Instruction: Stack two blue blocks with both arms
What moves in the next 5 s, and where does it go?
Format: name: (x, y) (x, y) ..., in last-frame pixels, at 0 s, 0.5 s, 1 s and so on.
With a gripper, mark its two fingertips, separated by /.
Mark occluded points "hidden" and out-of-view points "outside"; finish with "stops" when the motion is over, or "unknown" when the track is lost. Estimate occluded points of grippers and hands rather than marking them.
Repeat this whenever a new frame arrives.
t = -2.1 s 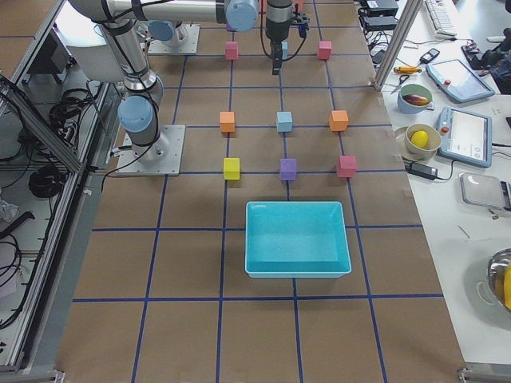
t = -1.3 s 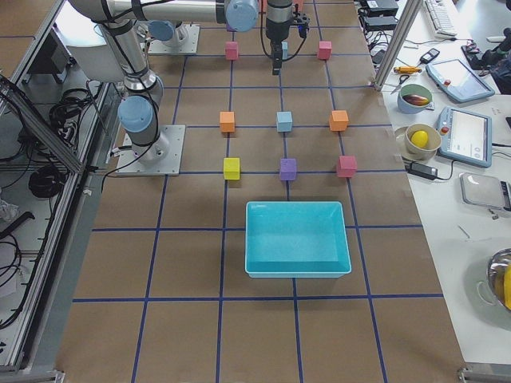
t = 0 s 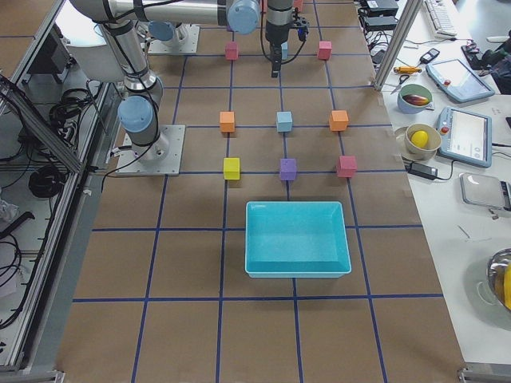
light blue block: (284, 121) (284, 121) (284, 121) (284, 121) (284, 121) (284, 118) (284, 97) (279, 86) (282, 83) stops
robot's left gripper: (277, 17)/(278, 28) (280, 32)/(281, 42) (280, 41)/(281, 51) (282, 46)/(283, 55) (283, 49)/(284, 55) (284, 46)/(285, 53) (285, 43)/(286, 49) (285, 39)/(286, 46) (286, 35)/(287, 41) (286, 28)/(286, 35) (284, 34)/(284, 41)
robot's right gripper: (273, 61)/(275, 77) (273, 79)/(274, 94) (282, 98)/(284, 113) (284, 108)/(286, 123) (283, 113)/(284, 127) (284, 115)/(285, 125) (285, 91)/(283, 100) (278, 80)/(278, 88) (282, 78)/(282, 86) (282, 78)/(282, 88) (285, 70)/(285, 83)

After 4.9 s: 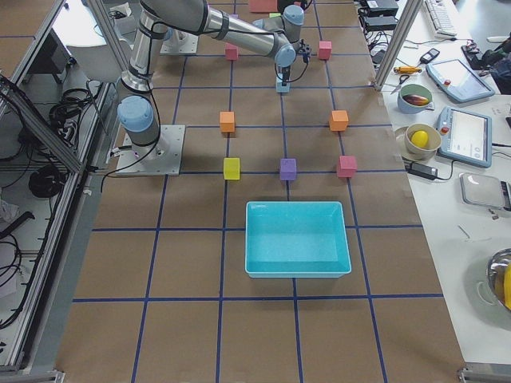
robot's left gripper: (285, 31)/(285, 37) (283, 41)/(284, 47) (284, 54)/(286, 61) (280, 66)/(282, 74) (284, 70)/(285, 77) (285, 70)/(286, 77) (285, 69)/(287, 76) (286, 69)/(287, 76) (286, 69)/(287, 77) (286, 60)/(288, 72) (288, 37)/(290, 48)
robot's right gripper: (284, 72)/(284, 85) (291, 69)/(289, 83) (292, 72)/(286, 87) (285, 65)/(284, 82) (277, 63)/(276, 80) stops

